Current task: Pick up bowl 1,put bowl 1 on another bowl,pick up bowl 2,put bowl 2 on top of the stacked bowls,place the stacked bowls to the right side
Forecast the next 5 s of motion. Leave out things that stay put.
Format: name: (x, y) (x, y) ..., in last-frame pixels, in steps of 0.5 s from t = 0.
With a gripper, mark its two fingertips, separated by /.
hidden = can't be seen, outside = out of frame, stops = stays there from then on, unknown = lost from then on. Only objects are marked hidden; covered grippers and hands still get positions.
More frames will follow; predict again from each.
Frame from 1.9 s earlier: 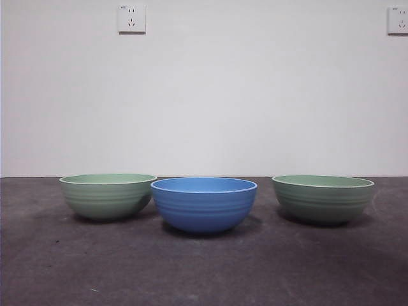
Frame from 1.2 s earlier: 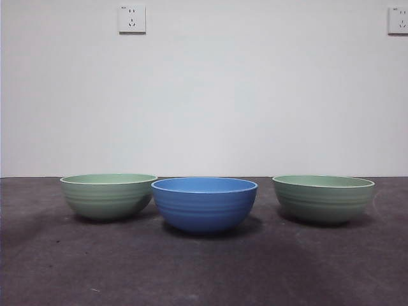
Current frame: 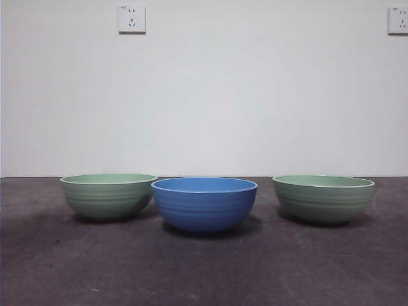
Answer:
green ribbed bowl: (323, 199) (323, 199) (323, 199) (323, 199) (323, 199) (324, 196) (286, 131) (234, 121) (212, 167) (202, 183) (202, 186)
left gripper: outside outside outside outside outside outside outside outside outside (27, 34)/(0, 54) (63, 96)/(22, 114)
right gripper: outside (384, 3)/(407, 25) (369, 43)/(407, 66) (341, 118)/(399, 141) (339, 182)/(391, 194) (356, 196)/(372, 197) (323, 129)/(332, 130) (270, 118)/(279, 119) (249, 162)/(257, 160) (230, 171)/(248, 172) (236, 103)/(257, 109)

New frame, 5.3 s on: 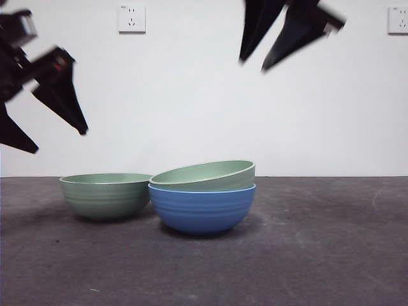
green ribbed bowl: (203, 187) (203, 187) (203, 187) (203, 187) (203, 187) (203, 187) (203, 187) (203, 187) (202, 187) (200, 188) (211, 178)
green ribbed bowl: (108, 197) (109, 197) (109, 191) (123, 145) (192, 127) (199, 175) (201, 175) (201, 175) (200, 175) (199, 175) (212, 164)
blue ribbed bowl: (202, 206) (202, 206) (202, 206) (202, 206) (202, 206) (202, 206) (202, 206) (202, 206) (202, 206) (199, 206) (210, 194)
left gripper: (85, 133)/(36, 152) (84, 166)/(54, 174) (76, 181)/(67, 183) (89, 134)/(79, 135) (159, 119)/(147, 118) (166, 166)/(153, 164) (171, 152)/(142, 155) (139, 36)/(107, 48) outside outside outside
right gripper: (242, 62)/(263, 70) outside outside outside outside outside outside (237, 81)/(289, 101) (225, 181)/(269, 194) (233, 184)/(254, 194) (249, 173)/(264, 177)

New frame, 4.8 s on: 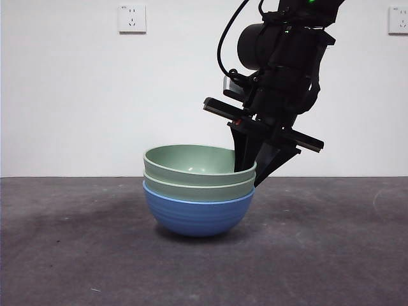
green ribbed bowl: (199, 189) (232, 161) (312, 166) (330, 181) stops
green ribbed bowl: (200, 174) (233, 149) (312, 154) (330, 169) (331, 173) stops
blue ribbed bowl: (198, 205) (232, 177) (311, 180) (330, 194) stops
right gripper: (238, 183)/(254, 187) (269, 158)/(283, 161) (346, 161)/(360, 164) (362, 175)/(380, 182) (359, 175)/(384, 191) (379, 97)/(407, 112) outside outside outside outside outside

